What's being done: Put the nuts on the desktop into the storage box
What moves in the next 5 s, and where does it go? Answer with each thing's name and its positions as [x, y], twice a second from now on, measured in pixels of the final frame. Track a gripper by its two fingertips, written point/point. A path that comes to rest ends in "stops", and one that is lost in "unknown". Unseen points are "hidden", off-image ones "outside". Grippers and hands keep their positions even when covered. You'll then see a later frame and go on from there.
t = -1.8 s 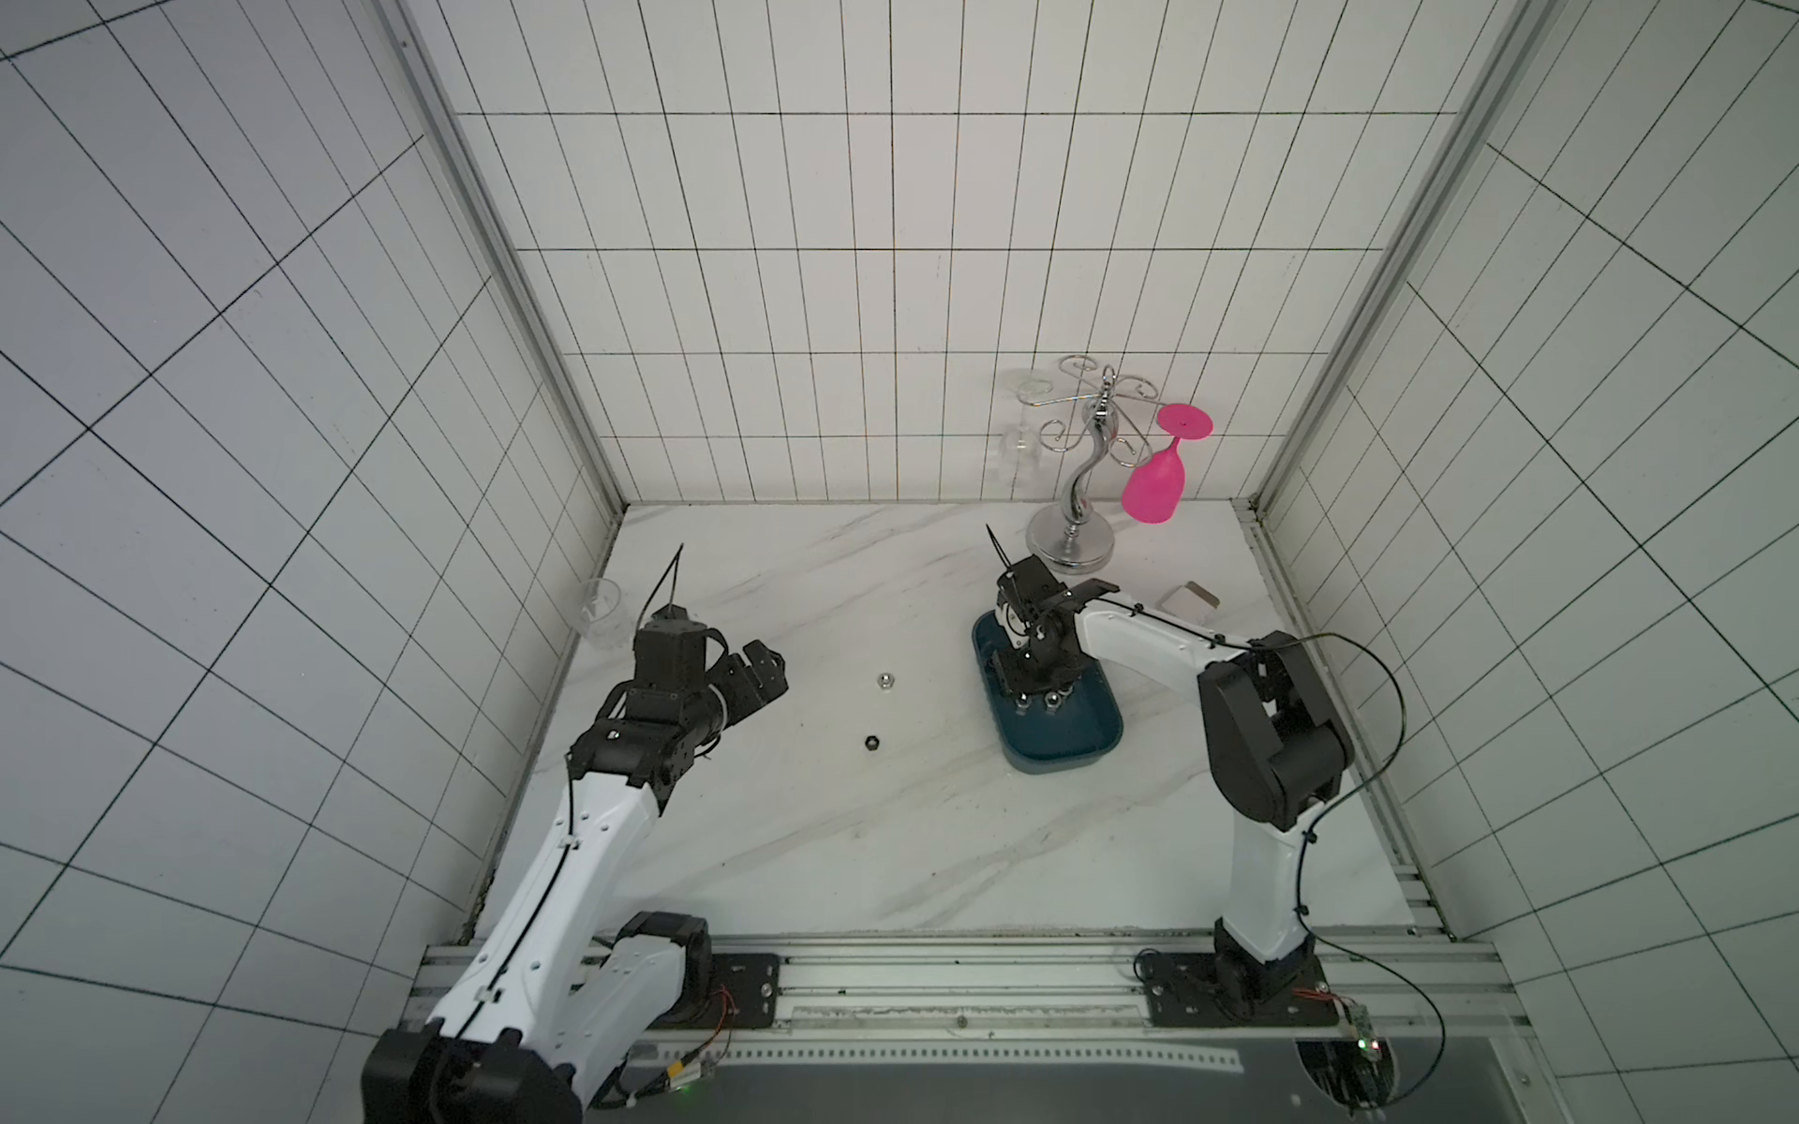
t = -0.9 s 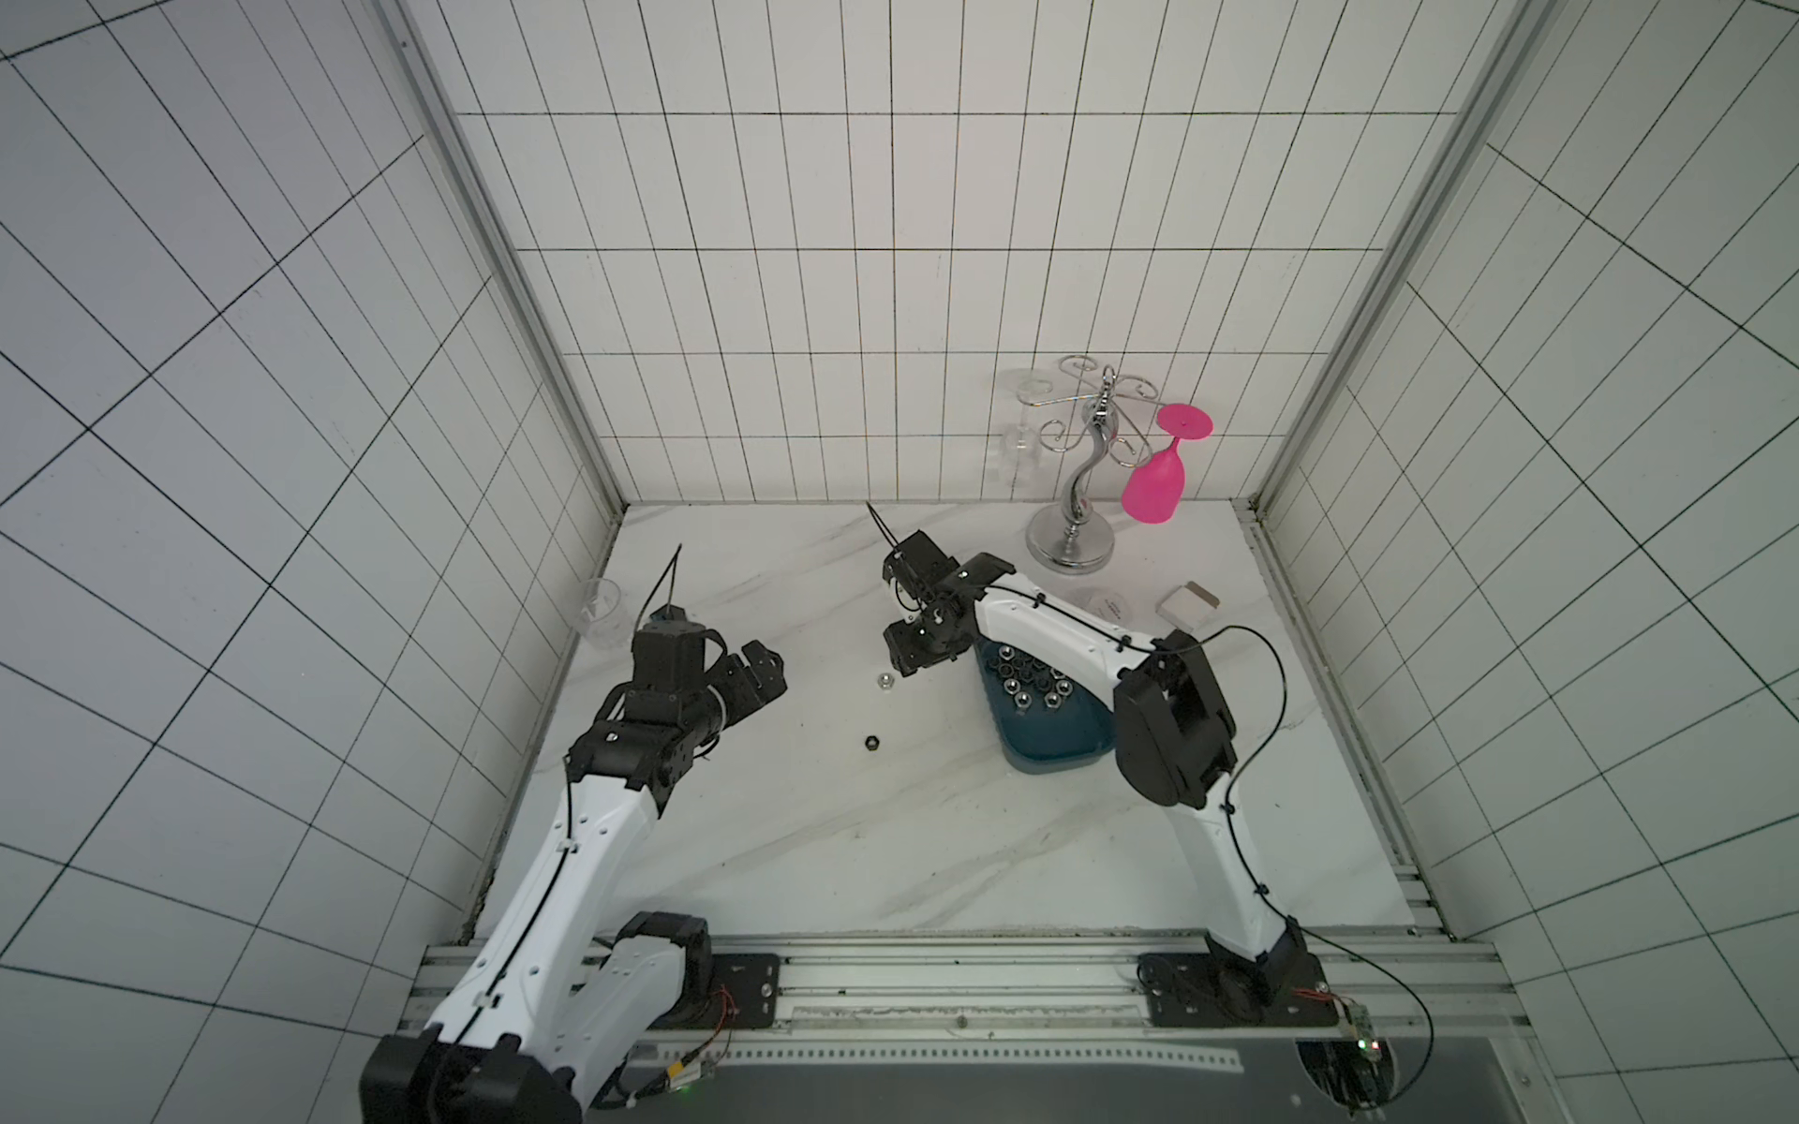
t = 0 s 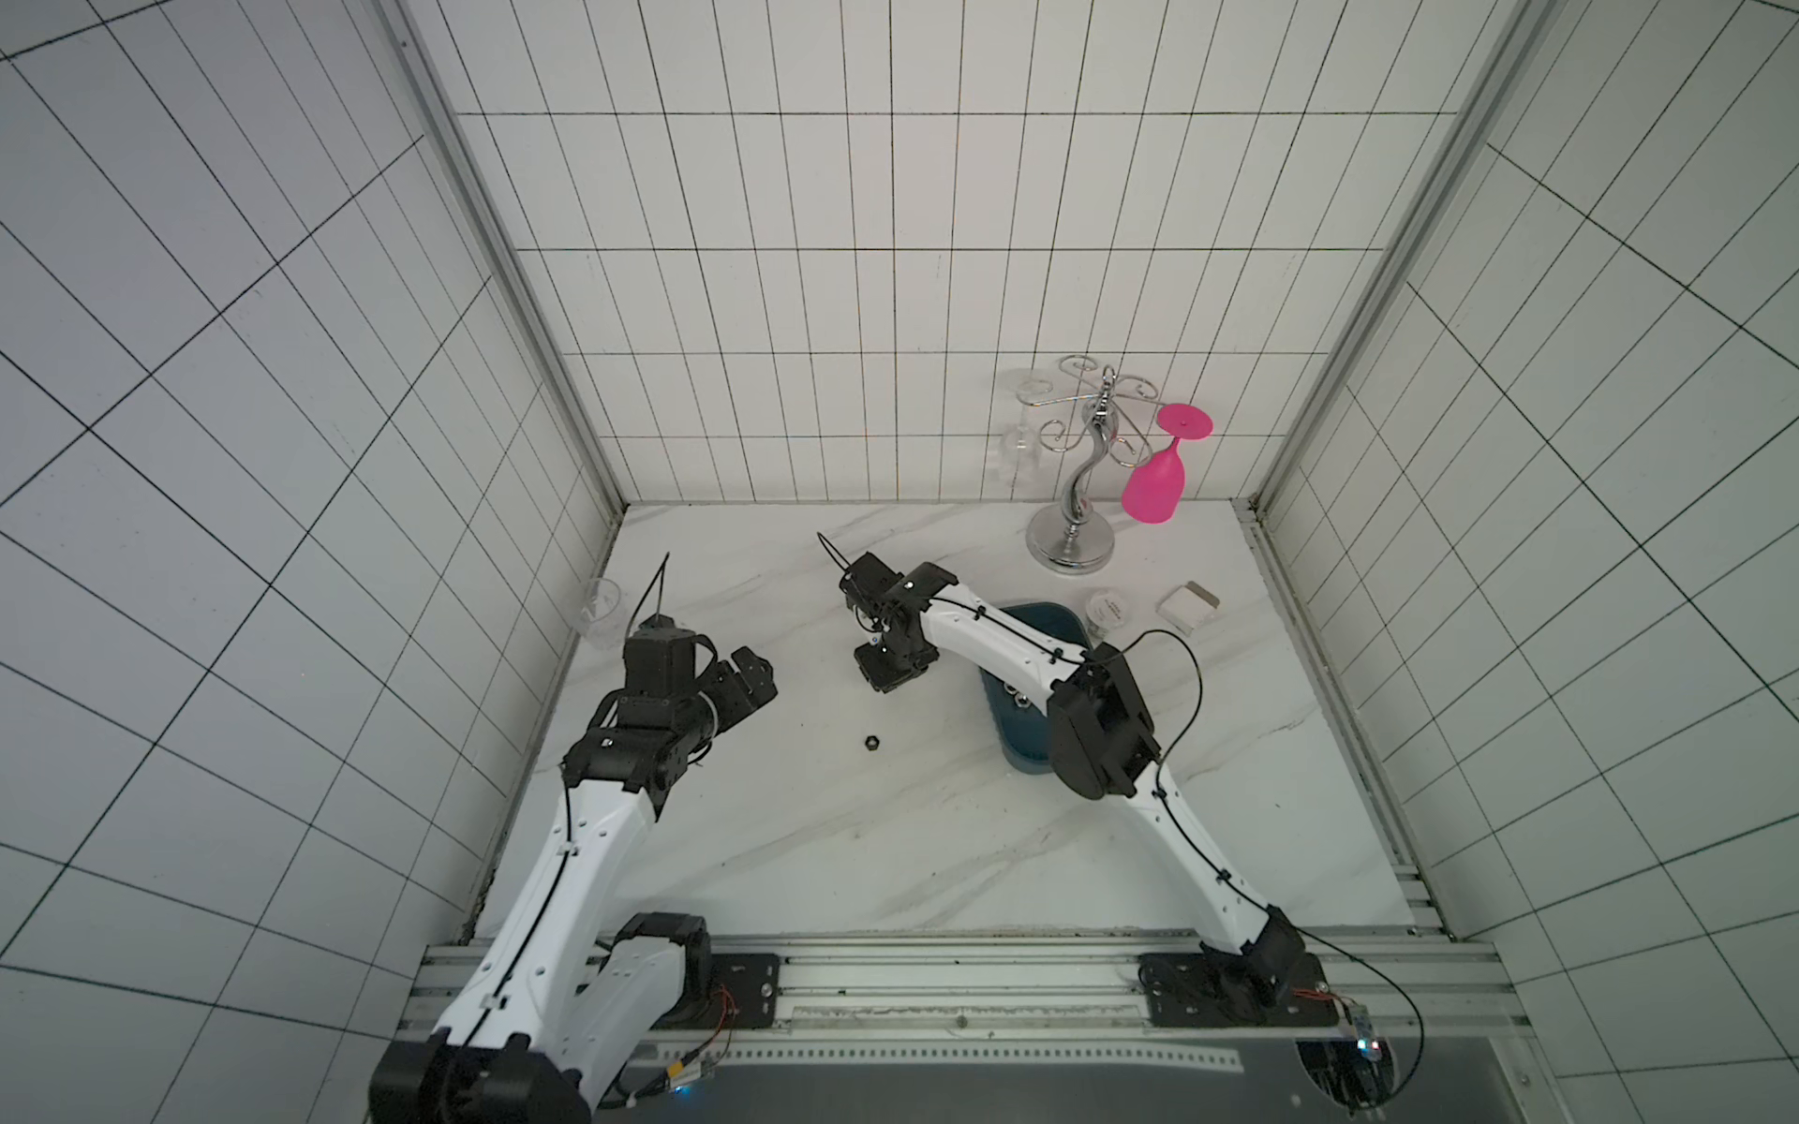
silver nut: hidden [866, 677] [866, 677] hidden hidden hidden hidden hidden hidden hidden [1034, 697]
robot's right gripper: [879, 686]/[894, 678] [884, 662]/[902, 654] [858, 670]/[891, 654] [857, 681]/[888, 665] [855, 680]/[877, 668] [867, 681]/[878, 675] [919, 647]/[931, 642] [1047, 697]/[1060, 695] [1038, 702]/[1051, 700] [1024, 695]/[1049, 690] [937, 678]/[966, 664]

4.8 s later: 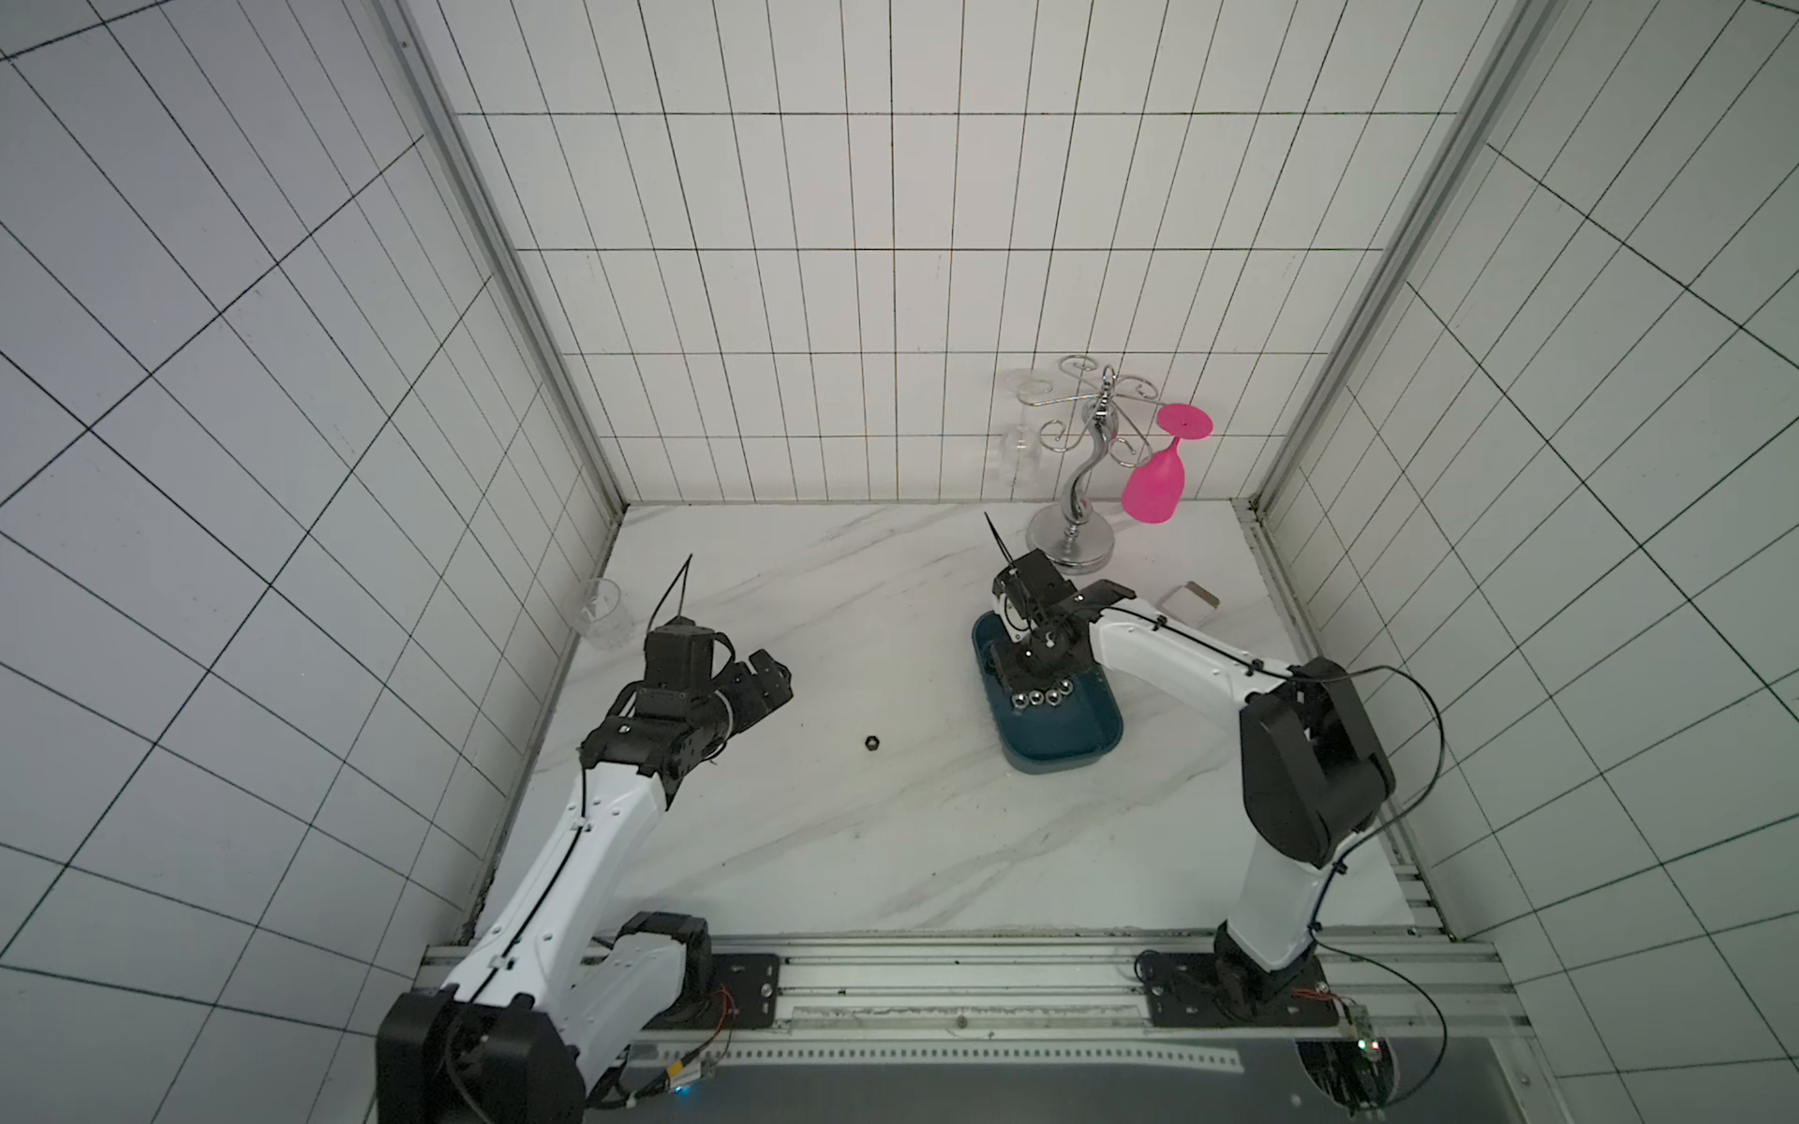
black nut: [871, 742] [871, 742] hidden hidden hidden hidden hidden hidden [1068, 705] stops
robot's left gripper: [732, 712]/[787, 673] [716, 708]/[772, 668] [700, 716]/[758, 676] [692, 724]/[753, 685] [702, 717]/[760, 679] [752, 707]/[807, 671] [754, 690]/[808, 654] [721, 645]/[784, 620] [656, 630]/[723, 610] [668, 654]/[731, 635] [673, 642]/[737, 626]
robot's right gripper: [996, 681]/[1025, 673] [874, 731]/[899, 710] [858, 750]/[881, 727] [867, 750]/[874, 743] [934, 671]/[944, 666] [1059, 700]/[1070, 699] [1059, 709]/[1076, 708] [1050, 645]/[1102, 643] [1149, 613]/[1224, 624] [1180, 661]/[1251, 675] [1175, 653]/[1243, 665]

